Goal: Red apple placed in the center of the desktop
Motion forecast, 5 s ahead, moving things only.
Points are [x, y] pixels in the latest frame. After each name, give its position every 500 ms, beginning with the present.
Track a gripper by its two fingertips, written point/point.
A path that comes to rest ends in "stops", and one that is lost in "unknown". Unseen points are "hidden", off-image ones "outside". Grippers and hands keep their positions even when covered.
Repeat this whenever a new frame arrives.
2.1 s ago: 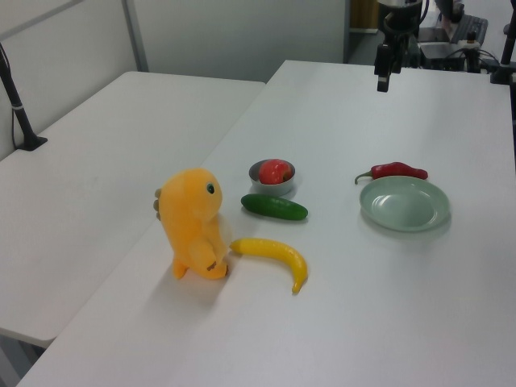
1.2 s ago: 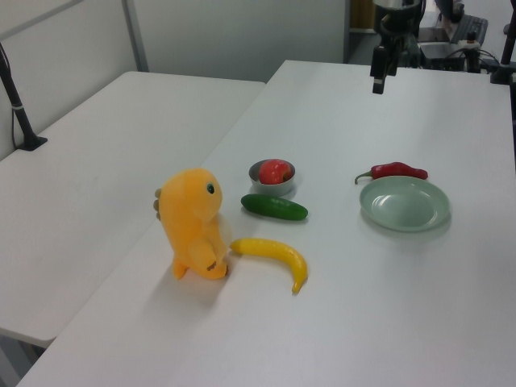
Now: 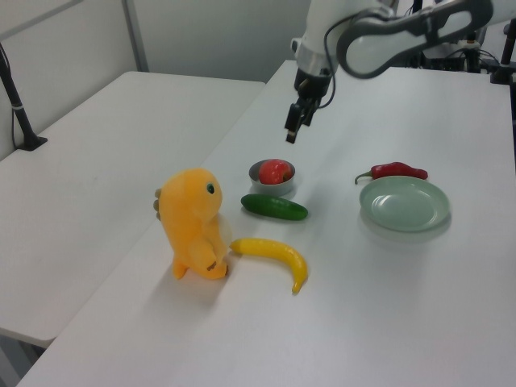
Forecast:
red apple: [274, 173] [274, 173] [274, 173] [274, 173] [274, 173] [274, 173] [272, 168] [270, 150] [297, 134] [348, 128] [381, 136]
gripper: [304, 126]/[290, 141] [288, 143]/[274, 160] [281, 151]/[268, 169] [280, 154]/[268, 173] [282, 157]/[269, 176] [282, 162]/[271, 181] [280, 163]/[271, 179] [278, 151]/[268, 166] [296, 121]/[286, 136] [357, 114]/[351, 131] [386, 126]/[382, 142]

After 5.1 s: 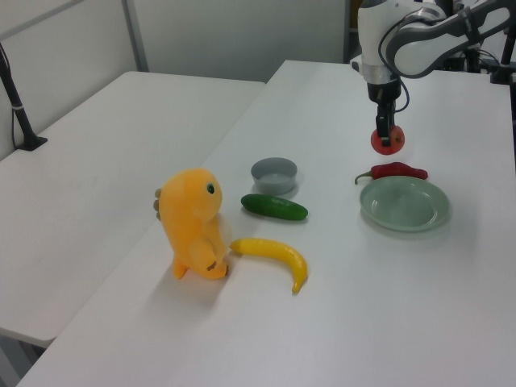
gripper: [390, 129]/[387, 145] [395, 129]/[391, 145] [389, 126]/[385, 142] [386, 130]/[382, 145] [386, 129]/[382, 147] [386, 127]/[381, 147] [386, 127]/[381, 146] [384, 125]/[379, 144] [381, 96]/[372, 114] [380, 63]/[362, 77] [385, 70]/[371, 85]

